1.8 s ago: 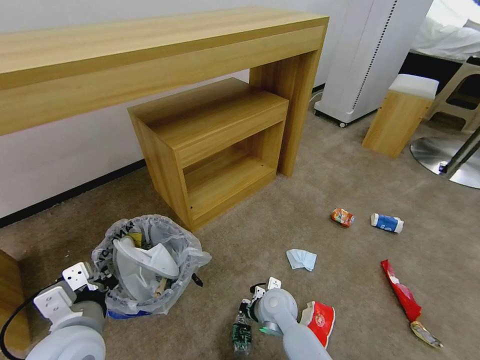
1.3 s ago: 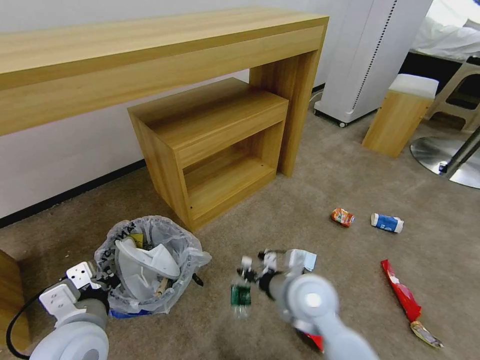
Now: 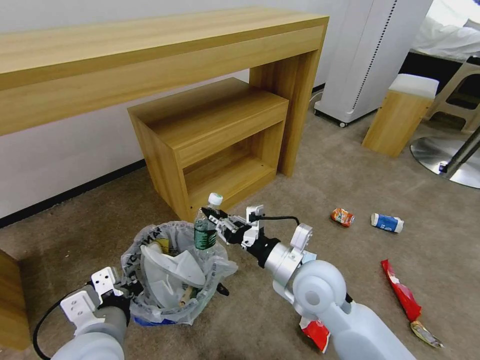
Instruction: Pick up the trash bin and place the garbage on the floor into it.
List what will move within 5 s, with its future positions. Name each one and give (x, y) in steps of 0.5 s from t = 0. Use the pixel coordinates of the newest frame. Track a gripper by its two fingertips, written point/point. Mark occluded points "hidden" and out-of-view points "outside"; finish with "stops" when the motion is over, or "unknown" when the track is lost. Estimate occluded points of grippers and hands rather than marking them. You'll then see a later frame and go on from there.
trash bin with plastic liner: (175, 274) (173, 272) (171, 270) (166, 268) (161, 266) (162, 267) (162, 268) (161, 268) (161, 268) (162, 269) (165, 271)
plastic bottle with green label: (206, 230) (199, 248) (193, 257) (189, 255) (185, 252) (185, 253) stops
red and white paper bag: (317, 325) (317, 325) (317, 325) (317, 325) (317, 325) (317, 325) (317, 325) (317, 325) (317, 322) (303, 301) (253, 248)
robot's left gripper: (134, 274)/(135, 274) (138, 275)/(138, 275) (125, 272)/(125, 272) (122, 267)/(122, 267) (121, 265)/(121, 265) (120, 268)/(121, 268) (119, 270)/(120, 270) (120, 269)/(120, 269) (120, 269)/(120, 269) (120, 270)/(120, 270) (124, 271)/(124, 271)
robot's right gripper: (209, 209)/(204, 210) (206, 219)/(188, 224) (269, 193)/(241, 198) (353, 207)/(319, 210) (361, 272)/(325, 270) (340, 310)/(307, 306) (337, 320)/(306, 316) (327, 316)/(303, 311) (319, 315)/(313, 314) (314, 296)/(314, 296) (269, 245)/(269, 245)

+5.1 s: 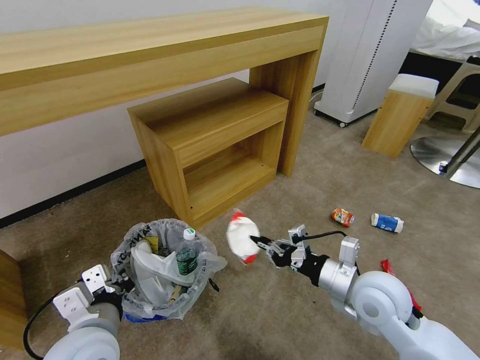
trash bin with plastic liner: (165, 271) (167, 272) (167, 274) (166, 273) (163, 269) (157, 263) (155, 259) stops
plastic bottle with green label: (187, 256) (189, 258) (191, 260) (190, 259) (185, 256) (179, 250) (177, 246) stops
red and white paper bag: (243, 237) (213, 228) (188, 240) (183, 261) (178, 264) (172, 258) (170, 255) stops
yellow snack wrapper: hidden hidden (425, 335) (425, 335) hidden hidden (425, 335) hidden (392, 305) (374, 292) (375, 295)
long red wrapper: (402, 291) (402, 291) (402, 291) (402, 291) (402, 291) hidden (402, 291) (395, 287) (369, 269) (351, 259) (352, 261)
robot's left gripper: (124, 272)/(124, 272) (125, 273)/(125, 273) (127, 274)/(127, 274) (126, 275)/(127, 275) (121, 271)/(121, 271) (116, 265)/(116, 265) (114, 260)/(114, 260) stops
robot's right gripper: (253, 238)/(253, 238) (226, 232)/(226, 233) (199, 245)/(199, 245) (205, 245)/(201, 252) (265, 188)/(244, 202) (378, 179)/(340, 186) (421, 203)/(378, 204) (419, 197)/(376, 196) (417, 198)/(374, 196) (410, 200)/(369, 197) (410, 201)/(369, 199)

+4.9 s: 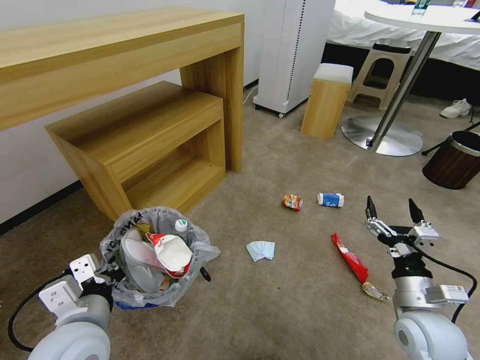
yellow snack wrapper: (374, 292) (380, 307) (385, 319) (388, 323) stops
long red wrapper: (351, 259) (355, 271) (359, 281) (361, 285) stops
robot's right gripper: (410, 201)/(369, 198) (408, 200)/(367, 198) (411, 200)/(369, 198) (398, 213)/(360, 224) (371, 257)/(355, 283) (390, 282)/(381, 311) (405, 302)/(397, 331) (396, 305)/(387, 333) (383, 313)/(375, 340) (391, 317)/(381, 344) (397, 323)/(387, 347)

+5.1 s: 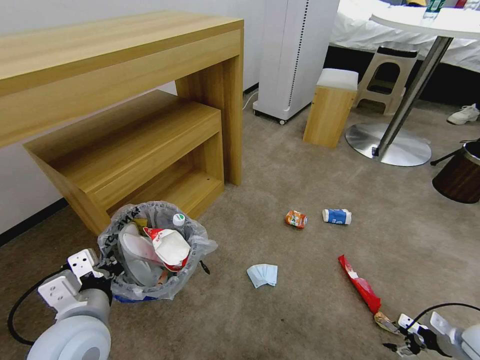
trash bin with plastic liner: (154, 251) (154, 251) (154, 251) (156, 254) (161, 259) (167, 263) (171, 265) (170, 263) (170, 261) (166, 257) (161, 253)
plastic bottle with green label: (176, 240) (176, 240) (176, 240) (178, 242) (183, 248) (188, 252) (193, 255) (193, 253) (193, 251) (189, 247) (183, 243)
red and white paper bag: (169, 247) (169, 247) (169, 247) (171, 250) (176, 256) (181, 259) (185, 261) (184, 260) (183, 258) (180, 254) (176, 250)
yellow snack wrapper: (388, 323) (387, 320) (387, 317) (363, 294) (305, 239) (262, 233) (224, 232) (199, 255) (175, 277) (160, 283) (152, 277)
long red wrapper: (361, 285) (360, 284) (359, 284) (357, 283) (352, 281) stops
robot's left gripper: (112, 254)/(112, 254) (112, 254)/(112, 254) (112, 253)/(113, 253) (113, 254)/(113, 254) (120, 260)/(120, 260) (127, 264)/(127, 264) (131, 264)/(131, 264) (129, 261)/(130, 260) (130, 259)/(130, 259) (127, 258)/(128, 258) (120, 254)/(120, 254)
robot's right gripper: (395, 325)/(386, 346) (391, 328)/(388, 335) (392, 328)/(392, 328) (365, 297)/(365, 297) (306, 248)/(306, 248) (263, 228)/(263, 229) (213, 235)/(213, 235) (169, 252)/(169, 252) (164, 267)/(164, 269) (197, 244)/(197, 266) (296, 204)/(271, 217)

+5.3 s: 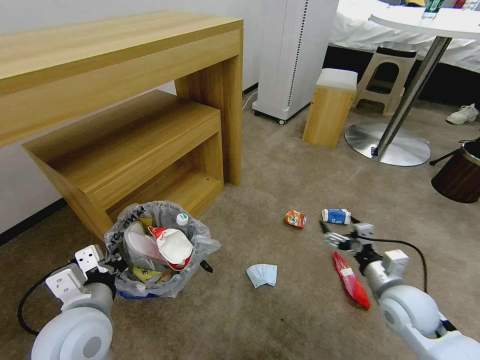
trash bin with plastic liner: (158, 250) (156, 249) (155, 251) (156, 252) (157, 252) (158, 251) (158, 249) (159, 248) (158, 249) (163, 254) (169, 257)
plastic bottle with green label: (180, 240) (178, 239) (177, 240) (178, 243) (179, 242) (180, 241) (180, 240) (181, 239) (180, 241) (185, 245) (190, 248)
red and white paper bag: (173, 247) (171, 246) (169, 247) (171, 249) (172, 249) (172, 248) (173, 247) (173, 246) (173, 247) (177, 251) (183, 254)
long red wrapper: (352, 281) (352, 281) (352, 281) (352, 281) (352, 281) (352, 281) (353, 281) (353, 279) (357, 268) (304, 231) (247, 196)
robot's left gripper: (118, 251)/(118, 251) (115, 250)/(116, 250) (112, 253)/(112, 253) (115, 253)/(115, 253) (116, 253)/(117, 253) (117, 252)/(117, 251) (117, 250)/(118, 250) (118, 249)/(119, 248) (118, 249)/(119, 249) (122, 254)/(122, 254) (129, 255)/(129, 255)
robot's right gripper: (354, 218)/(324, 222) (388, 241)/(356, 244) (363, 270)/(335, 275) (362, 286)/(335, 290) (364, 285)/(338, 290) (360, 282)/(336, 287) (361, 287)/(343, 291) (365, 290)/(358, 292) (361, 280)/(360, 281) (314, 221)/(313, 222) (248, 213)/(247, 213)

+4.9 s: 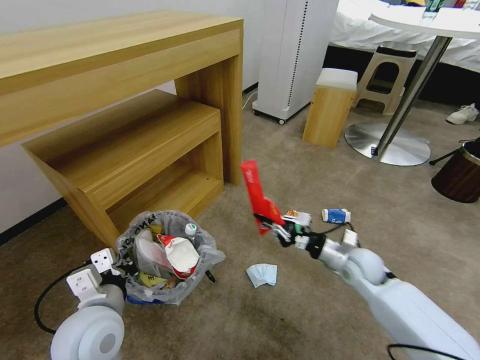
trash bin with plastic liner: (167, 257) (172, 256) (171, 256) (171, 256) (169, 255) (164, 251) (161, 248) (161, 250) (160, 252) stops
plastic bottle with green label: (188, 249) (194, 247) (193, 247) (194, 247) (191, 247) (185, 243) (182, 240) (183, 242) (183, 244) stops
red and white paper bag: (181, 255) (186, 254) (186, 254) (186, 254) (183, 253) (178, 249) (175, 247) (175, 249) (175, 251) stops
yellow snack wrapper: (153, 280) (158, 277) (158, 278) (158, 279) (155, 277) (149, 273) (146, 272) (146, 274) (145, 276) stops
long red wrapper: (261, 201) (195, 198) (156, 224) (153, 243) (157, 252) (155, 247) (151, 245) (151, 247) (151, 248) stops
robot's left gripper: (127, 256)/(127, 256) (133, 254)/(133, 254) (133, 253)/(133, 253) (132, 254)/(132, 254) (130, 253)/(130, 253) (121, 249)/(121, 249) (120, 248)/(120, 248) (119, 248)/(119, 248) (118, 252)/(118, 252) stops
robot's right gripper: (258, 215)/(257, 216) (190, 208)/(190, 209) (158, 246)/(158, 247) (161, 257)/(161, 260) (187, 235)/(181, 257) (235, 195)/(221, 224) (291, 221)/(269, 237) (282, 253)/(266, 272) (268, 264)/(254, 284) (261, 267)/(248, 288) (262, 266)/(249, 286)

